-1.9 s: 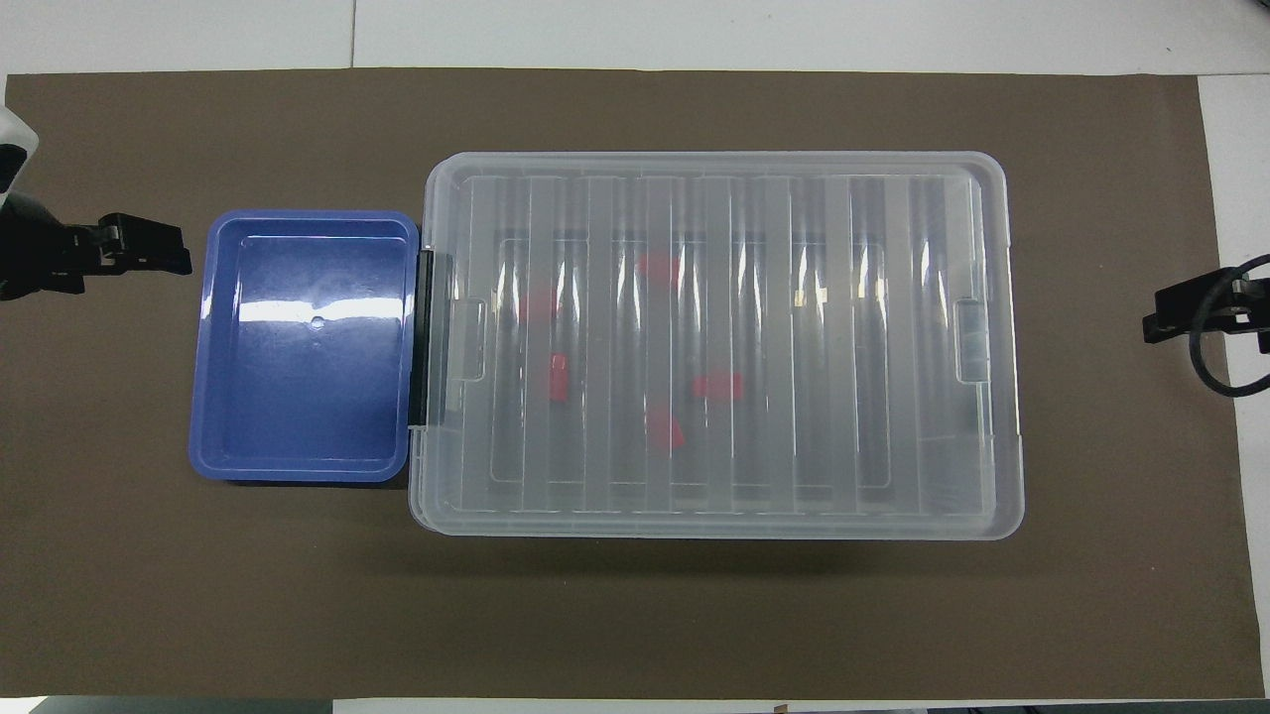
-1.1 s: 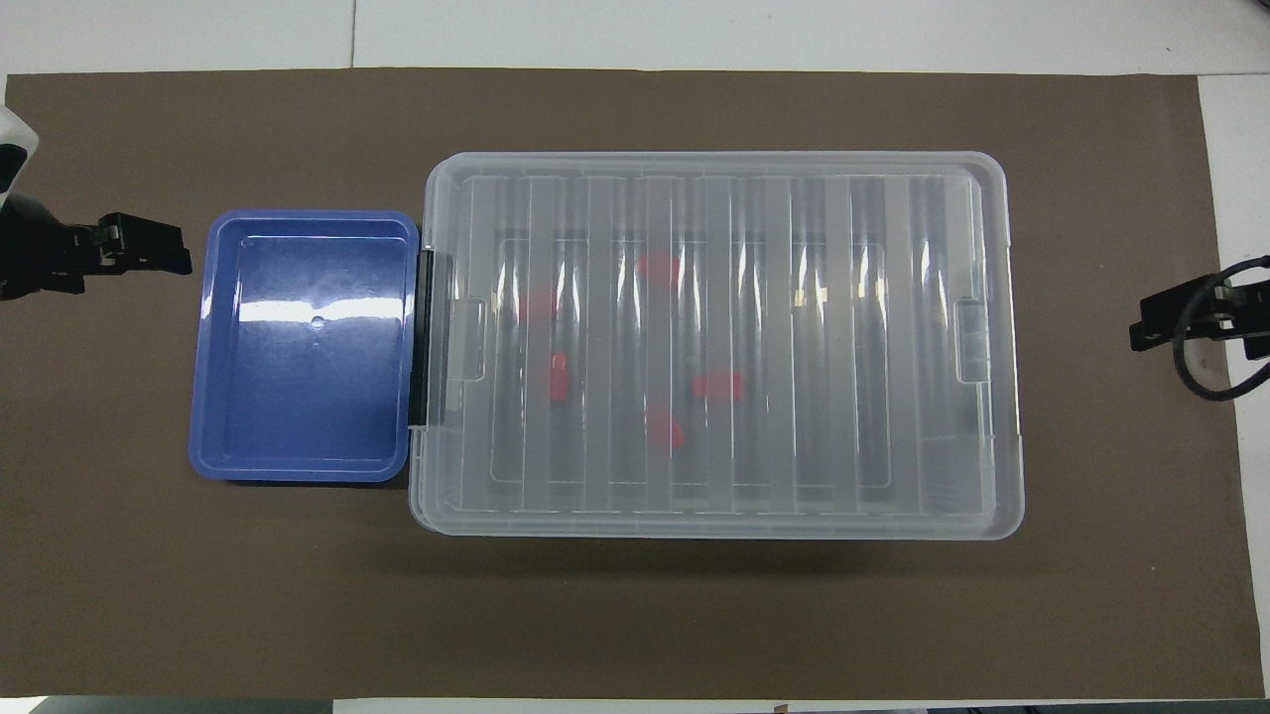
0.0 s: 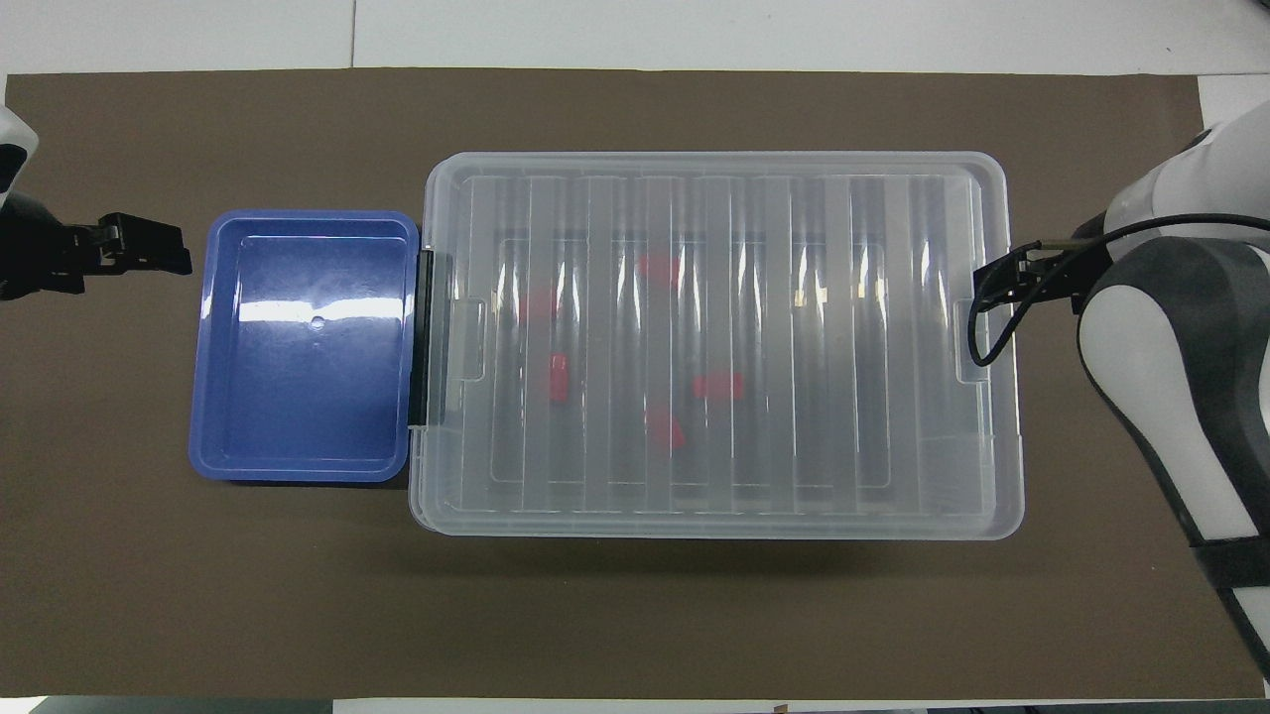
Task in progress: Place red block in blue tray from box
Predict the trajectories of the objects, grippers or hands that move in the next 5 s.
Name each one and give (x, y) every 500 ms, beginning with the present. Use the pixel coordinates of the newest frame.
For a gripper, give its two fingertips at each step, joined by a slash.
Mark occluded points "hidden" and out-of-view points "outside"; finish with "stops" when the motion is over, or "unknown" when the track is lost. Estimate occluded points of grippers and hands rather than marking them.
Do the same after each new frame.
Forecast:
clear ribbed plastic lid: (718, 345) (718, 345) (723, 345) (770, 347) (816, 349) (857, 351) (902, 351) (924, 353) stops
robot's left gripper: (170, 256)/(69, 275) (171, 256)/(69, 275) (183, 257)/(81, 274) (177, 271)/(73, 289) (162, 279)/(55, 296) (151, 278)/(42, 291) (140, 276)/(28, 284) (188, 283)/(71, 281) (343, 320)/(229, 313) (457, 329)/(352, 334) (528, 337)/(435, 343)
robot's right gripper: (1075, 303)/(987, 302) (1058, 328)/(974, 326) (1072, 342)/(989, 338) (1121, 341)/(1039, 340) (1174, 344)/(1093, 345) (1212, 349)/(1131, 352) (1257, 350)/(1176, 355) outside/(1202, 360) outside/(1209, 361) outside/(1220, 342) outside/(1212, 308)

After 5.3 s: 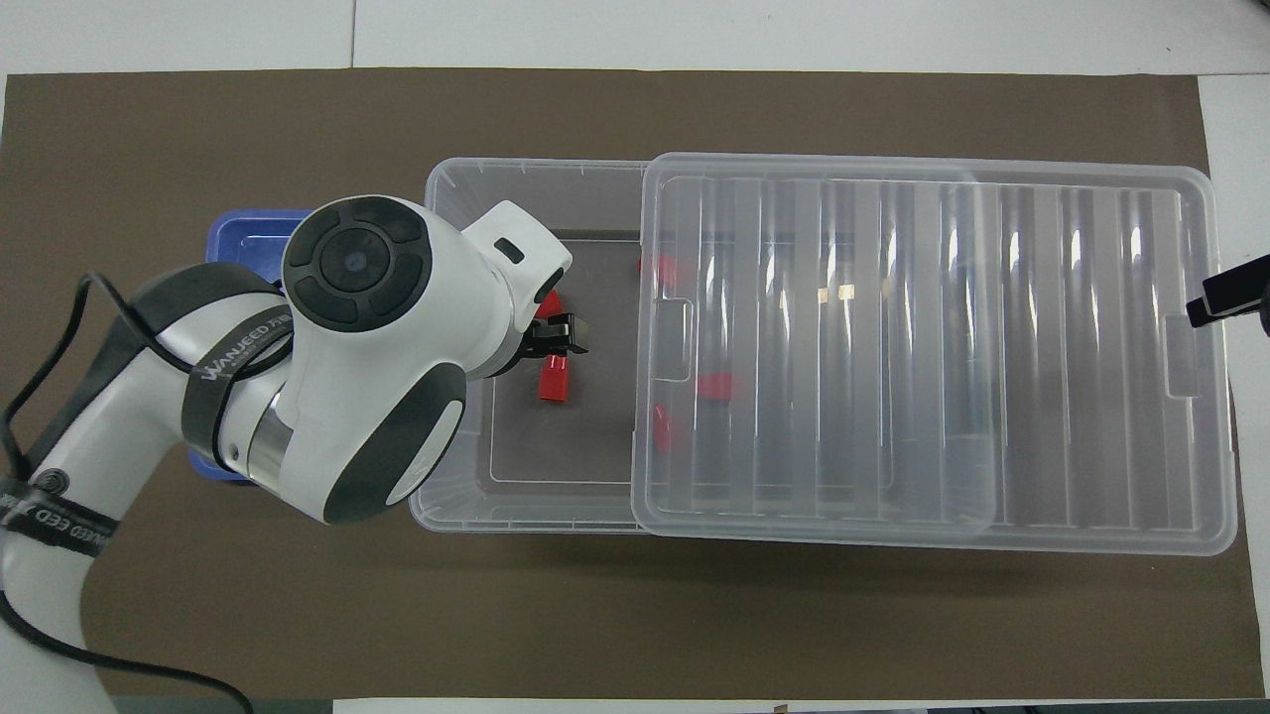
small red block: (556, 377) (556, 377) (556, 377) hidden hidden hidden hidden hidden hidden (275, 301) (286, 314)
robot's left gripper: (555, 338)/(468, 344) (569, 346)/(491, 350) (581, 360)/(509, 364) (586, 376)/(519, 379) (567, 377)/(542, 378) (539, 366)/(510, 368) (443, 355)/(408, 359) (308, 306)/(277, 306) (273, 290)/(245, 290) (280, 301)/(253, 301) (291, 318)/(266, 318)

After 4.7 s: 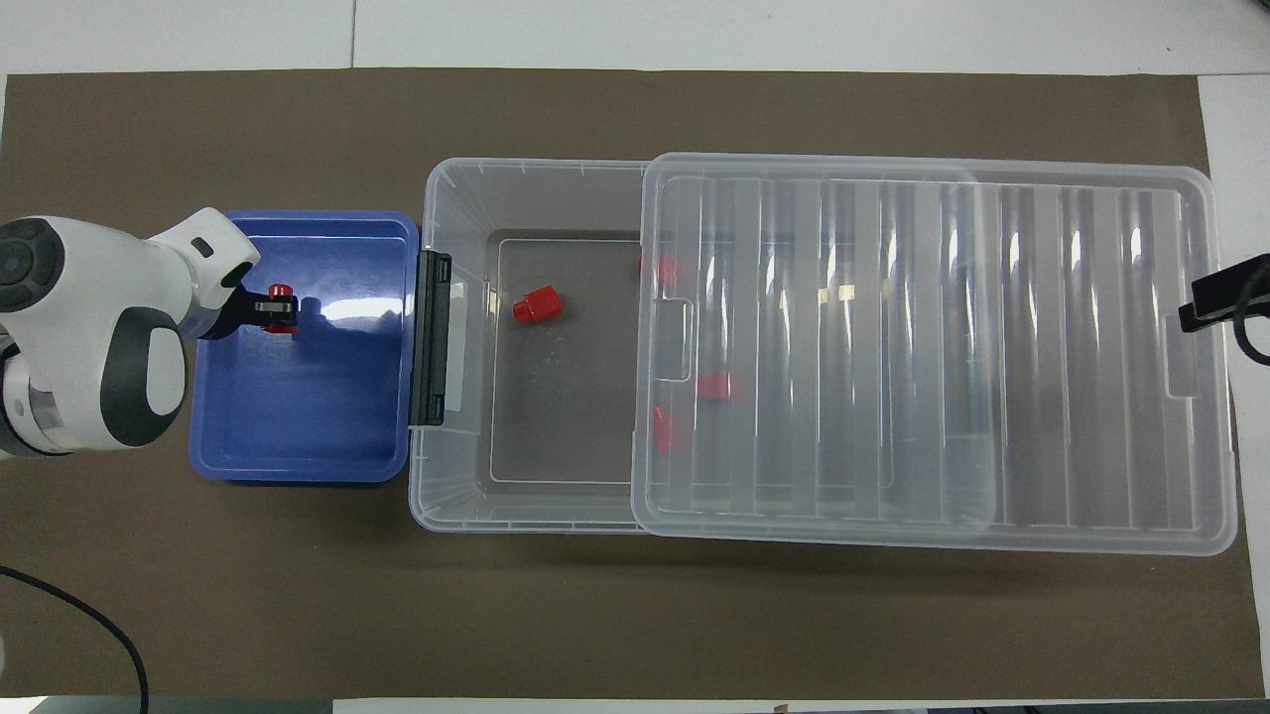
clear ribbed plastic lid: (933, 353) (933, 353) (933, 353) (933, 353) (933, 353) (933, 353) (933, 353) (933, 353) (933, 353) (906, 350) (851, 347)
robot's left gripper: (284, 309)/(258, 309) (303, 314)/(263, 314) (291, 273)/(210, 269) (206, 272)/(101, 263) (149, 301)/(35, 291) (113, 319)/outside (119, 338)/outside (114, 349)/outside (114, 349)/outside (97, 355)/outside (87, 358)/outside
robot's right gripper: outside/(1193, 318) outside/(1193, 318) outside/(1192, 318) outside/(1193, 319) outside/(1193, 319) outside/(1193, 319) outside/(1259, 314) outside (1262, 363)/(1261, 363) (1209, 356)/(1208, 356) (1140, 348)/(1139, 348)

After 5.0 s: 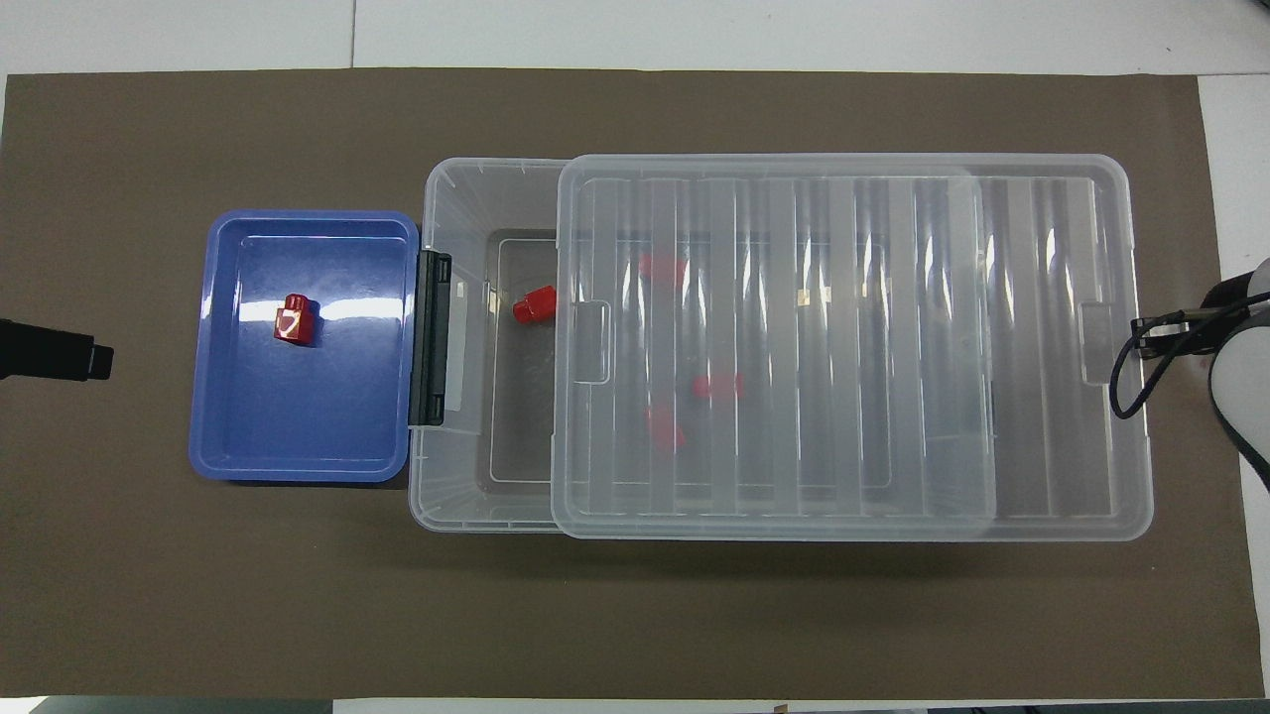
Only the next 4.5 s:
clear ribbed plastic lid: (849, 347) (800, 345) (763, 345) (752, 345) (739, 345) (732, 345) (720, 345) stops
robot's left gripper: (86, 358)/outside (77, 352)/outside (96, 331)/outside (74, 324)/outside (72, 328)/outside (67, 330)/outside (70, 333)/outside (81, 347)/outside (86, 359)/outside (85, 359)/outside
robot's right gripper: (1139, 348)/(1138, 348) (1085, 340)/(1085, 340) (1051, 343)/(1050, 343) (1042, 341)/(1041, 341) (1029, 342)/(1028, 342) (1024, 342)/(1023, 342) (1017, 342)/(1014, 342) (1145, 332)/(1073, 325) outside/(1173, 328) (1268, 334)/(1161, 319)

